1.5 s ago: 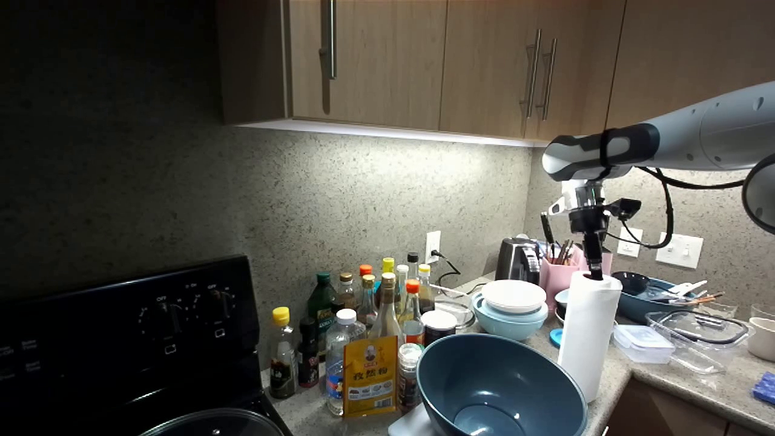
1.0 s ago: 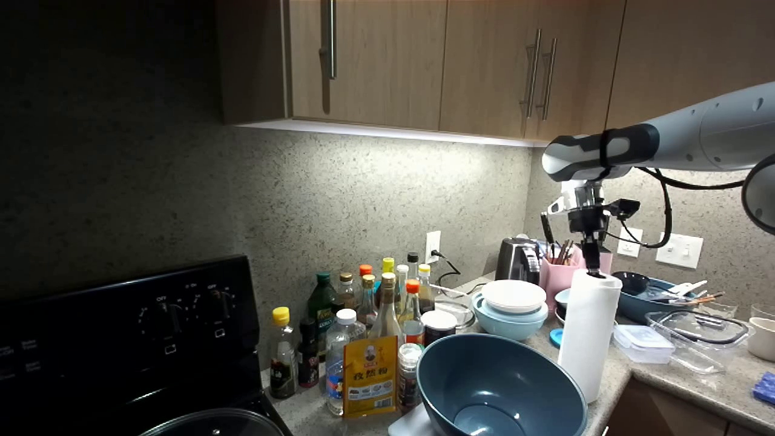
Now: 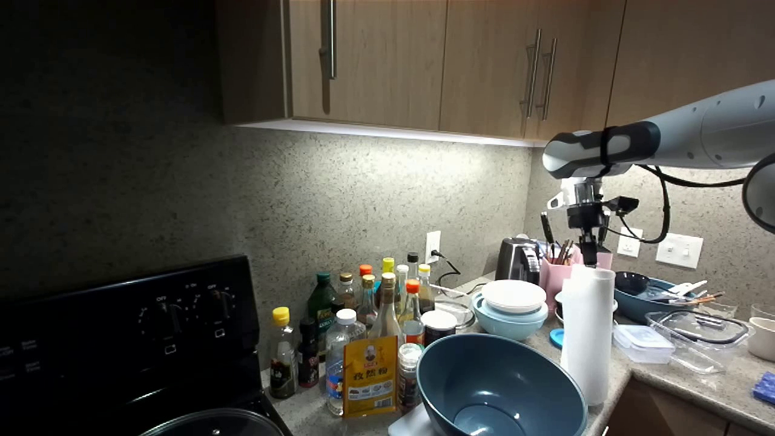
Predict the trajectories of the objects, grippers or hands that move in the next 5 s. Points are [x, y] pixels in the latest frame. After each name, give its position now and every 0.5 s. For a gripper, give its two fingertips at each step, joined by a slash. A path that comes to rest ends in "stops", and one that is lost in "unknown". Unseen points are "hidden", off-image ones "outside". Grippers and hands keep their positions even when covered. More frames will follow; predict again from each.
white paper towel roll: [589, 334] [583, 312] [577, 291] [574, 283] [579, 272] [579, 262] [578, 258] [586, 255] [605, 253] [629, 260] [644, 270]
gripper: [594, 281]/[594, 281] [589, 255]/[589, 255] [584, 244]/[584, 245] [582, 233]/[582, 234] [583, 222]/[583, 223] [580, 209]/[580, 210] [578, 204]/[578, 205] [584, 202]/[583, 203] [604, 194]/[604, 195] [627, 197]/[627, 198] [645, 207]/[646, 208]

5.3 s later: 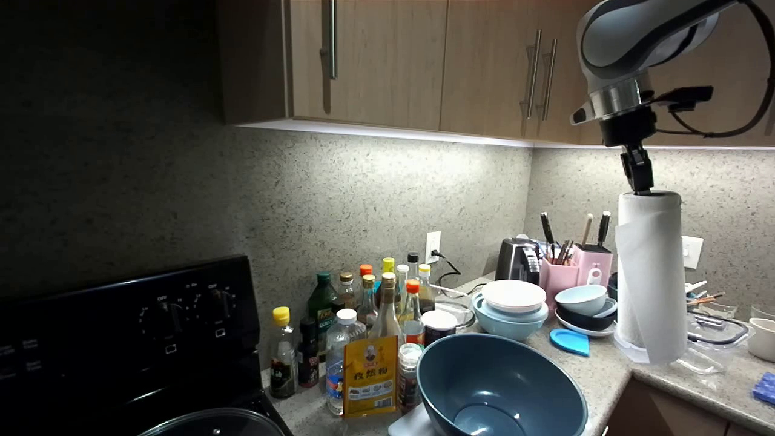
white paper towel roll: [650, 275] [646, 273] [640, 271] [630, 267] [617, 263] [606, 262] [603, 260] [615, 259] [612, 261] [572, 273] [541, 281]
gripper: [646, 207]/[647, 208] [639, 206]/[641, 207] [635, 205]/[636, 206] [622, 202]/[623, 204] [609, 200]/[610, 202] [599, 200]/[600, 202] [593, 200]/[594, 202] [607, 199]/[609, 200] [615, 199]/[615, 200] [572, 213]/[572, 215] [543, 222]/[542, 225]

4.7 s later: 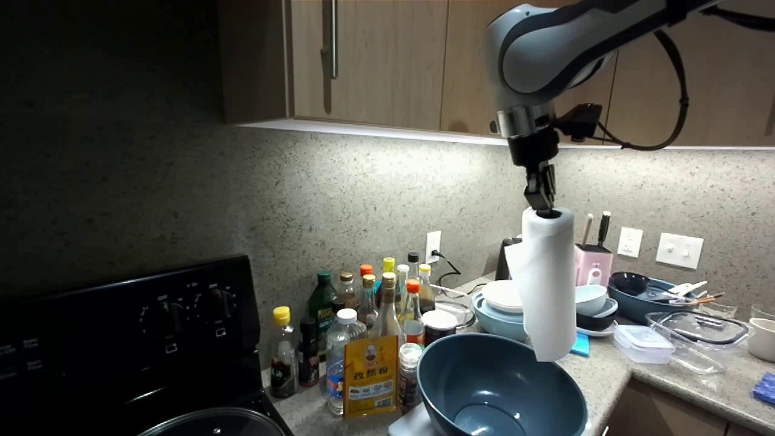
white paper towel roll: [549, 281] [535, 282] [521, 282] [507, 289] [495, 295] [494, 300] [496, 306] [499, 311] [500, 314] [498, 338] [499, 363]
gripper: [551, 221]/[550, 223] [540, 219]/[539, 222] [523, 222]/[521, 225] [507, 234]/[506, 236] [494, 235]/[493, 237] [493, 237]/[492, 239] [495, 240]/[494, 242] [498, 246]/[498, 248] [499, 249]/[499, 251] [500, 247]/[498, 253] [501, 240]/[494, 255]

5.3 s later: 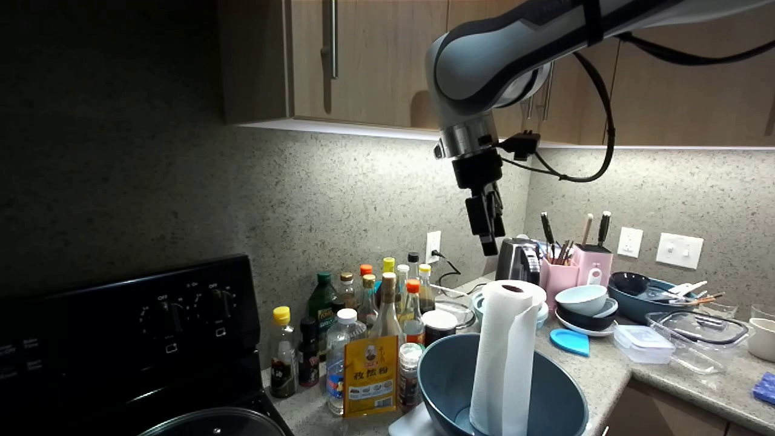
gripper: [501, 236]/[493, 253] [501, 237]/[493, 254] [501, 237]/[493, 254] [506, 236]/[498, 253] [511, 237]/[502, 255] [518, 238]/[506, 256] [524, 237]/[512, 256] [538, 245]/[527, 265] [557, 250]/[547, 271] [567, 247]/[554, 268] [567, 246]/[554, 267]

